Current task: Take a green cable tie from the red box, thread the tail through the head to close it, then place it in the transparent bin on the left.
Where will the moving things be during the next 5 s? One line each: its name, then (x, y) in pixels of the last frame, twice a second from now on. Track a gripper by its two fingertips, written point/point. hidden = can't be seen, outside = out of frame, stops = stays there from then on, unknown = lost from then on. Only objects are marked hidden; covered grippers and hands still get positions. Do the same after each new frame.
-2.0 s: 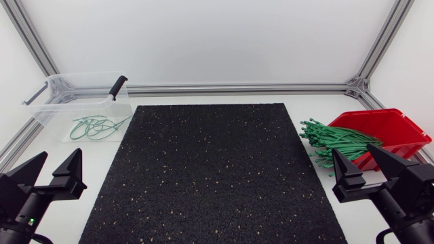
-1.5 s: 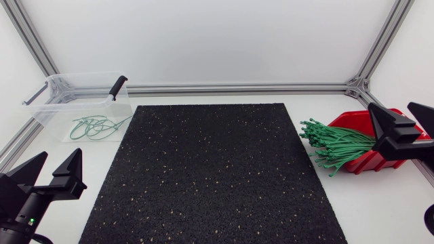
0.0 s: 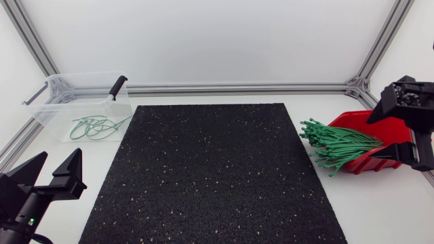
green cable tie: (355, 155) (355, 155) (355, 155) (355, 155) (355, 155) (355, 155) (355, 155) (355, 153) (338, 148) (321, 142) (304, 137)
robot's right gripper: (367, 158)/(366, 123) (369, 183)/(348, 150) (354, 192)/(337, 163) (345, 187)/(335, 168) (342, 183)/(333, 166) (339, 180)/(334, 171) (336, 176)/(332, 169) (335, 170)/(335, 170) (341, 137)/(341, 137) (330, 76)/(330, 76) (290, 77)/(290, 77)

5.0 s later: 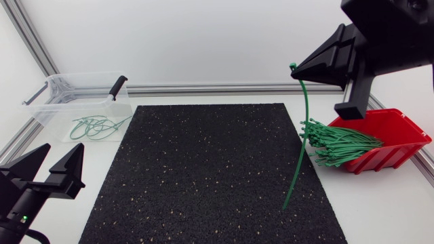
green cable tie: (304, 137) (281, 148) (258, 158) (240, 167) (231, 172) (222, 177) (223, 179) (224, 180) (226, 178) (228, 178) (216, 173)
robot's left gripper: (51, 145)/(87, 145) (66, 131)/(95, 130) (92, 123)/(113, 126) (129, 119)/(146, 129) (173, 119)/(183, 131) (206, 120)/(214, 129) (220, 129)/(224, 135) (222, 128)/(224, 131) (222, 129)/(223, 130) (223, 129)/(223, 129) (200, 110)/(200, 110)
robot's right gripper: (290, 77)/(290, 77) (250, 95)/(250, 95) (242, 74)/(242, 74) (222, 105)/(222, 105) (208, 110)/(208, 110) (202, 108)/(202, 108) (206, 108)/(206, 108) (209, 113)/(209, 113) (210, 110)/(210, 110) (210, 111)/(210, 111) (217, 116)/(217, 109)

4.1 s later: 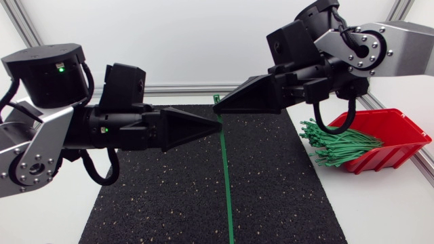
green cable tie: (227, 178) (228, 178) (213, 172) (198, 166) (189, 159) (190, 166) (192, 172) (193, 173) (195, 175) stops
robot's left gripper: (222, 129)/(223, 130) (223, 129)/(223, 129) (193, 108)/(194, 108) (180, 105)/(180, 105) (184, 103)/(184, 103) (188, 114)/(188, 114) (186, 118)/(186, 118) (186, 118)/(186, 118) (185, 114)/(185, 114) (188, 112)/(188, 113) (188, 110)/(188, 111)
robot's right gripper: (210, 111)/(210, 111) (210, 112)/(210, 112) (220, 119)/(222, 107) (225, 146)/(229, 117) (210, 160)/(213, 132) (184, 141)/(187, 125) (180, 136)/(181, 132) (180, 135)/(180, 135) (181, 138)/(181, 138) (182, 140)/(182, 140) (185, 139)/(185, 139)

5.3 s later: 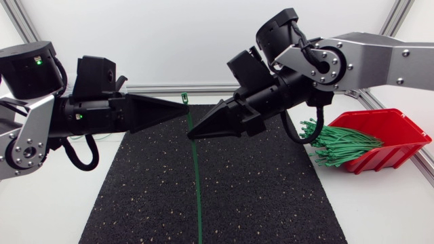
green cable tie: (197, 175) (197, 174) (197, 174) (197, 174) (191, 172) (176, 166) (173, 167) (177, 168) (179, 169) (180, 170) (184, 170)
robot's left gripper: (190, 110)/(190, 111) (190, 110)/(190, 110) (190, 108)/(190, 108) (192, 109)/(192, 109) (192, 107)/(192, 107) (172, 92)/(172, 92) (170, 96)/(170, 96) (175, 98)/(175, 98) (177, 99)/(177, 99) (180, 102)/(180, 102) (184, 103)/(184, 103)
robot's right gripper: (185, 138)/(185, 138) (185, 136)/(185, 136) (186, 137)/(186, 137) (186, 137)/(186, 137) (185, 139)/(185, 139) (198, 144)/(206, 129) (209, 165)/(214, 134) (215, 168)/(214, 128) (208, 173)/(201, 132) (205, 165)/(192, 134) (198, 172)/(183, 151)

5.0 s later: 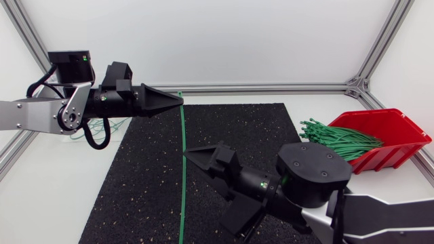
green cable tie: (184, 170) (184, 171) (182, 171) (179, 172) (180, 173) (180, 174) (181, 175) (181, 175) (182, 174) (182, 156) (192, 156)
robot's left gripper: (184, 103)/(184, 103) (185, 104)/(185, 104) (179, 103)/(179, 103) (178, 104)/(178, 104) (179, 106)/(179, 106) (180, 108)/(180, 108) (181, 109)/(181, 109) (181, 110)/(181, 110) (181, 109)/(181, 109) (182, 109)/(182, 109) (189, 111)/(189, 111)
robot's right gripper: (198, 172)/(183, 151) (187, 196)/(168, 187) (182, 204)/(162, 191) (187, 220)/(168, 212) (189, 215)/(172, 208) (187, 216)/(169, 209) (183, 226)/(171, 221) (180, 224)/(174, 222) (179, 221)/(177, 220) (169, 183)/(169, 183) (183, 178)/(183, 178)

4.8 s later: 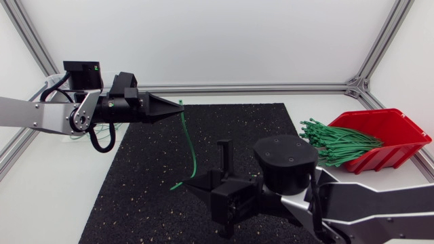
green cable tie: (191, 156) (194, 155) (198, 146) (199, 138) (205, 135) (207, 135) (206, 137) (206, 138) (208, 139) (210, 141) (214, 142)
robot's left gripper: (185, 110)/(185, 110) (195, 111)/(195, 111) (200, 116)/(200, 116) (202, 111)/(203, 111) (205, 109)/(205, 109) (201, 108)/(201, 108) (200, 111)/(200, 111) (201, 114)/(201, 114) (202, 113)/(202, 113) (205, 115)/(205, 115) (209, 122)/(210, 122)
robot's right gripper: (181, 182)/(181, 182) (186, 176)/(186, 176) (195, 163)/(195, 163) (188, 140)/(188, 140) (194, 124)/(194, 124) (198, 122)/(198, 122) (200, 121)/(200, 121) (199, 121)/(199, 121) (199, 121)/(199, 121) (199, 120)/(199, 120) (203, 115)/(203, 115)

